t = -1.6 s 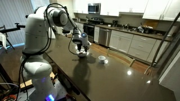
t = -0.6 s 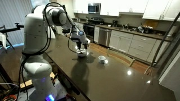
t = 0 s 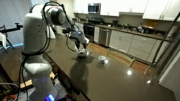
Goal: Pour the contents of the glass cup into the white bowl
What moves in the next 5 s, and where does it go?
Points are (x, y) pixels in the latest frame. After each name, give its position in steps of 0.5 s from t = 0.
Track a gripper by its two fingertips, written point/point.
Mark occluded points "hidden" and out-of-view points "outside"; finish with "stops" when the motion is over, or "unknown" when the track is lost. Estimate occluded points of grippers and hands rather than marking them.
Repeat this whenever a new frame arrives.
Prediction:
clear glass cup: (82, 47) (81, 47) (81, 46) (81, 47) (82, 48) (82, 48) (82, 47) (82, 47) (82, 46) (83, 45) (84, 45)
gripper: (85, 48)/(84, 44) (88, 45)/(86, 41) (86, 44)/(84, 40) (86, 48)/(85, 45) (86, 50)/(84, 46) (86, 50)/(85, 46) (84, 48)/(83, 44) (84, 49)/(83, 44) (84, 48)/(84, 44) stops

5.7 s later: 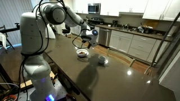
clear glass cup: (86, 45) (89, 44) (92, 44) (98, 44) (105, 48) (107, 53) (107, 56) (107, 59) (108, 61) (109, 63) (109, 65)
gripper: (89, 48)/(91, 44) (91, 47)/(94, 43) (94, 47)/(98, 43) (99, 46)/(104, 43) (103, 48)/(108, 46) (105, 50)/(111, 49) (105, 52)/(112, 52) (104, 55)/(110, 55) (106, 57)/(112, 58) (108, 60)/(114, 62) (108, 62)/(114, 64)

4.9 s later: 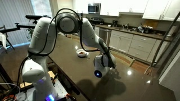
gripper: (108, 62)/(114, 64) (108, 61)/(114, 64) (107, 62)/(113, 65) (106, 64)/(112, 67) (105, 64)/(112, 67) (107, 59)/(114, 61) (107, 55)/(114, 56) (105, 51)/(111, 49) (102, 47)/(107, 43) (99, 45)/(101, 39) (96, 46)/(96, 40)

